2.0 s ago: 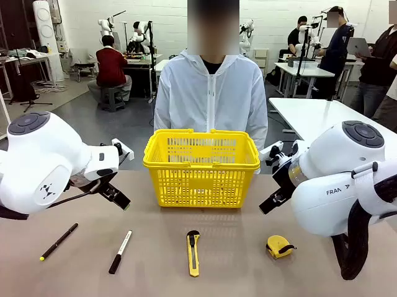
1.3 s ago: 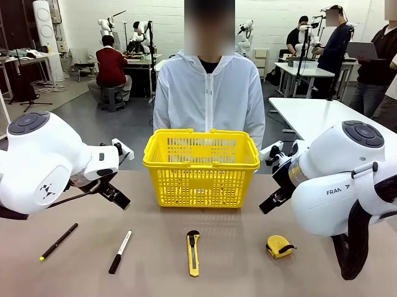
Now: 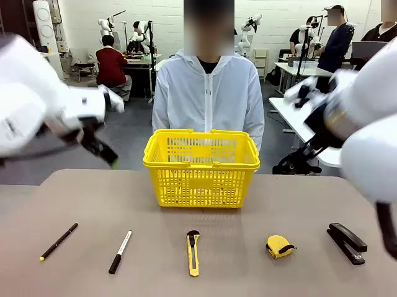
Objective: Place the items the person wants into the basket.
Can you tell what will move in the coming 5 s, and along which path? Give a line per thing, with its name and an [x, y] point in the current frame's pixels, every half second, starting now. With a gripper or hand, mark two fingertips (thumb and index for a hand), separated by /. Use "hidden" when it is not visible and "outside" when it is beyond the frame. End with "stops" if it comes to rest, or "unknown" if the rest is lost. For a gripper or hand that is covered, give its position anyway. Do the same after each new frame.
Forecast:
hand on the right: outside outside outside outside outside outside [301, 124]/[312, 123] [320, 175]/[333, 189] [320, 185]/[336, 201] [321, 180]/[336, 197] [319, 178]/[333, 195]
robot's left gripper: [116, 168]/[95, 153] [101, 108]/[77, 91] [100, 109]/[75, 92] [68, 110]/[54, 102] outside outside outside stops
robot's right gripper: [316, 149]/[290, 167] [353, 101]/[319, 121] [346, 109]/[312, 127] [378, 125]/[354, 132] outside outside outside outside outside outside/[396, 167] [389, 199]/[354, 199]

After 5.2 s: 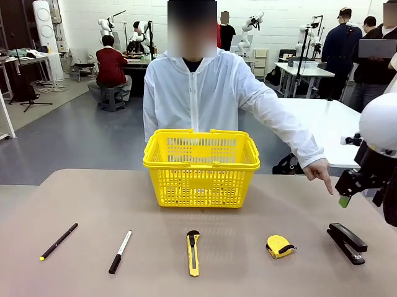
black stapler: [347, 243] [347, 243] [347, 243] [347, 243] [347, 243] [347, 243] [348, 243] [350, 242] [342, 191] [326, 119] [251, 115]
robot's right gripper: [378, 206]/[345, 206] [368, 223]/[338, 224] [369, 231]/[339, 231] [371, 239]/[341, 239] [372, 242]/[342, 242] [369, 248]/[346, 247] [362, 251]/[355, 251] [364, 250]/[354, 250] [374, 210]/[363, 210] [346, 124]/[339, 126] [256, 113]/[252, 116]

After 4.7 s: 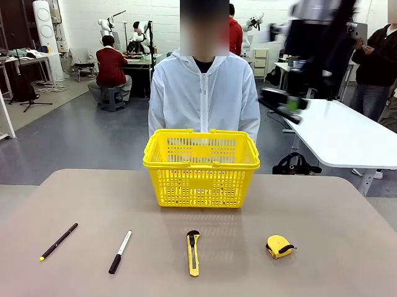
black stapler: [282, 105] [230, 122] [210, 144] [209, 153] [208, 163] [215, 189] stops
robot's right gripper: [300, 109]/[295, 112] [240, 125]/[237, 128] [221, 146]/[219, 149] [219, 159]/[217, 163] [217, 166]/[216, 170] [218, 160]/[216, 170] [219, 158]/[216, 169] [249, 106]/[243, 112] [394, 77]/[393, 72] outside outside

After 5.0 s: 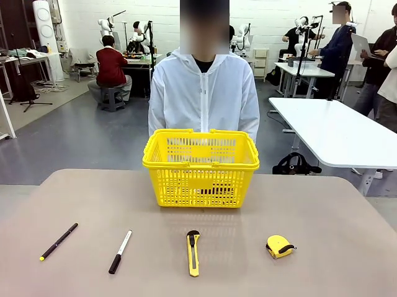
hand on the left: outside outside outside [116, 137]/[104, 140] [101, 159]/[89, 169] [85, 180]/[73, 197] [86, 181]/[75, 198] [89, 181]/[78, 197] [94, 176]/[82, 191] stops
robot's left gripper: outside outside outside outside outside outside [36, 173]/[16, 160] [57, 218]/[38, 205] [69, 234]/[49, 222] [73, 232]/[53, 221] [73, 232]/[53, 221]

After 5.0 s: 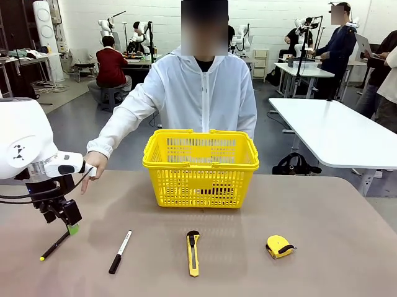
black pen with yellow end: [59, 242] [59, 242] [59, 242] [59, 242] [58, 241] [58, 241] [65, 232] [101, 191] [138, 149] [170, 131] [181, 150]
hand on the left: [94, 178]/[82, 194] [96, 179]/[85, 194] [103, 171]/[95, 182] outside outside outside outside outside outside outside outside
robot's left gripper: [73, 232]/[53, 221] [74, 235]/[54, 224] [73, 242]/[52, 231] [71, 245]/[55, 237] [67, 241]/[62, 238] [66, 239]/[62, 237] [64, 235]/[62, 234] [47, 163]/[44, 161] [119, 115]/[117, 113] [187, 135]/[186, 133] [197, 158]/[196, 156]

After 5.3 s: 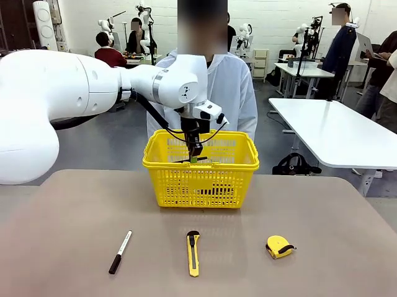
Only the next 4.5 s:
black pen with yellow end: [187, 161] [194, 183] [196, 192] stops
hand on the right: outside outside outside outside outside outside outside outside [251, 114]/[263, 114] [276, 151]/[281, 159]
robot's left gripper: [195, 162]/[194, 160] [197, 165]/[190, 153] [196, 164]/[191, 154] [197, 163]/[190, 150] [169, 130]/[159, 116] [92, 119]/[78, 106] [23, 148]/[12, 132] [20, 152]/[9, 137] [21, 151]/[11, 136] [15, 125]/[15, 118]

